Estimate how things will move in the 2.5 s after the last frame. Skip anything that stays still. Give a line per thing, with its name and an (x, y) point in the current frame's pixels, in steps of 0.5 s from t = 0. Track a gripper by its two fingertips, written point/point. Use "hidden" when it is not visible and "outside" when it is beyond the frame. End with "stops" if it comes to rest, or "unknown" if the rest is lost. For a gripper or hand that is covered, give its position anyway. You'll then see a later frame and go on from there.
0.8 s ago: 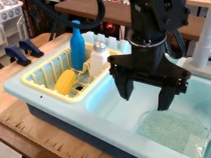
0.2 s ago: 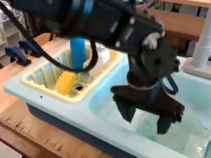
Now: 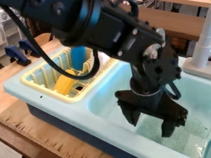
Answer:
light green cloth: (173, 134) (174, 137) (179, 138) (181, 133) (178, 125) (176, 119)
black robot gripper: (135, 126)/(165, 137) (145, 134)/(175, 145) (156, 136)/(187, 145) (159, 125)/(190, 131) (157, 110)/(188, 116) (154, 99)/(186, 103)

